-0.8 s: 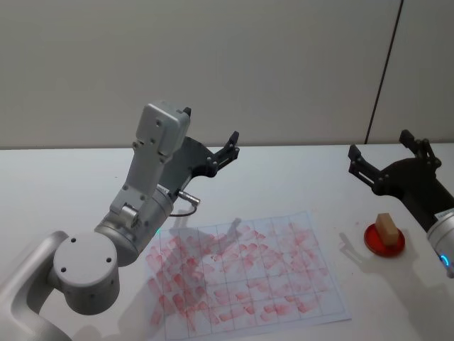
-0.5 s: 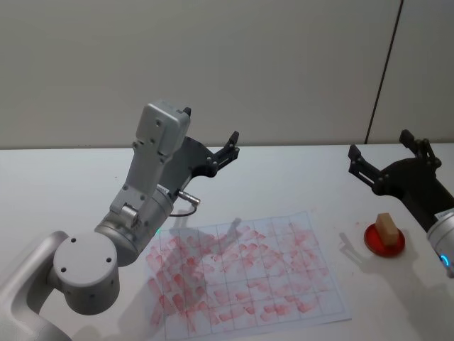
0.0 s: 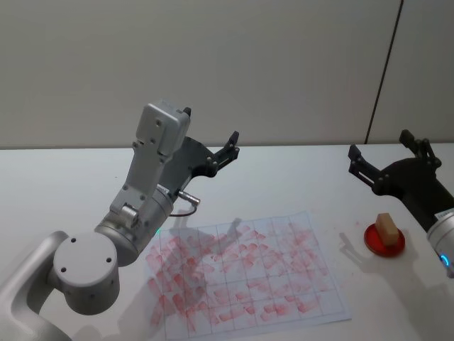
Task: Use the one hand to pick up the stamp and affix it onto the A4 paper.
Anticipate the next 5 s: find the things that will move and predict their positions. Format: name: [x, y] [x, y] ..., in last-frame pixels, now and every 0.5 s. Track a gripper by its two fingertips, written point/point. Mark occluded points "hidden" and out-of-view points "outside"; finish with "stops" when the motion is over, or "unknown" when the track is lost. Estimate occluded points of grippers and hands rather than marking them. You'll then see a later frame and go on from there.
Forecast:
wooden stamp: [387, 229] [387, 229] [387, 229] [387, 229] [387, 229] [381, 224] [371, 214] [354, 204] [321, 208] [297, 215] [298, 219]
robot's right gripper: [352, 152]/[400, 138] [355, 153]/[403, 140] [367, 167]/[414, 158] [368, 199]/[414, 192] [365, 220]/[410, 213] [366, 228]/[393, 223] [372, 224]/[383, 222] [348, 202]/[358, 200] [300, 205]/[309, 202] [290, 214]/[299, 211] [295, 219]/[304, 216]

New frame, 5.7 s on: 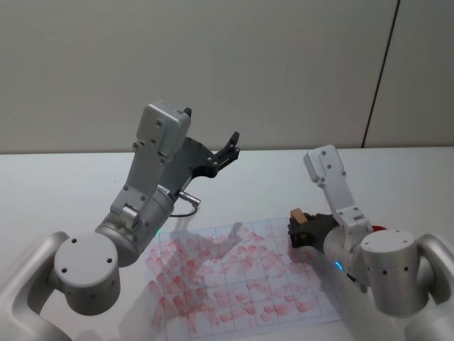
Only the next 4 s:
wooden stamp: [299, 224] [299, 223] [300, 215] [310, 179] [341, 169] [370, 198] [383, 221] [384, 230] [384, 234]
robot's right gripper: [292, 228]/[301, 225] [290, 235]/[299, 231] [291, 226]/[300, 222] [301, 175]/[310, 172] [332, 169]/[342, 166] [363, 201]/[373, 199] [377, 225]/[387, 223] [368, 228]/[396, 223] [363, 207]/[408, 196]

